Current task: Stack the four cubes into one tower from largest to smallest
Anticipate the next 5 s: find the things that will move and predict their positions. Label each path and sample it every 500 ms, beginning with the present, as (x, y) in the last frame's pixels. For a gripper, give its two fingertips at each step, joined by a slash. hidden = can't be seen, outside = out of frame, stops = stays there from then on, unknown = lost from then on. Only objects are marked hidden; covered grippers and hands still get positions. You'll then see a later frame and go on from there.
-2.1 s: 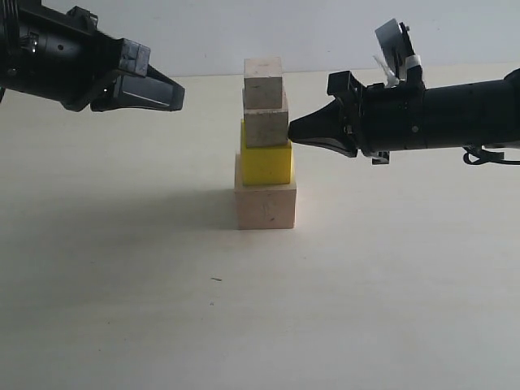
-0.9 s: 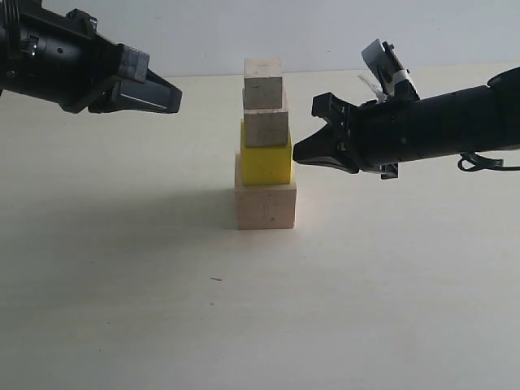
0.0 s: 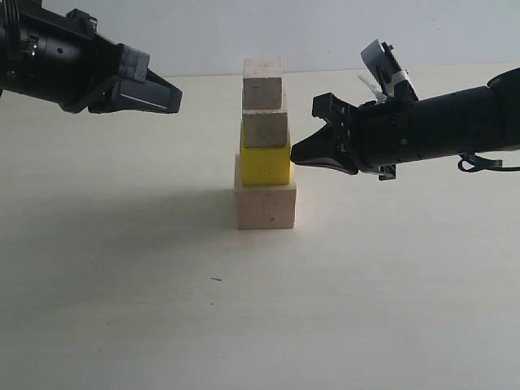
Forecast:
robot's left gripper: (181, 103)/(181, 103) (180, 103)/(180, 103) (102, 73)/(102, 73) (38, 103)/(39, 103) (20, 87)/(21, 87) (20, 87)/(21, 87) outside outside outside outside outside
robot's right gripper: (291, 156)/(291, 156) (304, 151)/(304, 151) (391, 30)/(391, 30) (418, 75)/(419, 75) (445, 27)/(446, 27) (439, 23)/(439, 23) (432, 26)/(432, 26) stops

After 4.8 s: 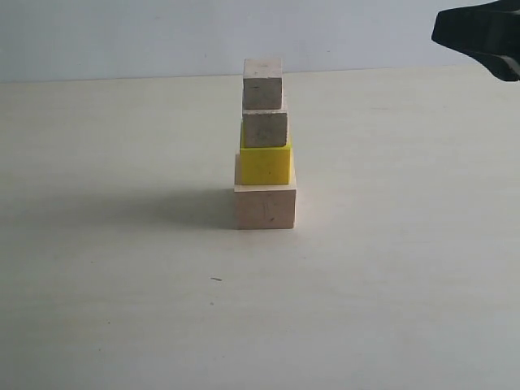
robot's right gripper: (432, 26)/(432, 26) (432, 26)/(432, 26) (432, 26)/(432, 26) outside outside outside outside outside outside stops

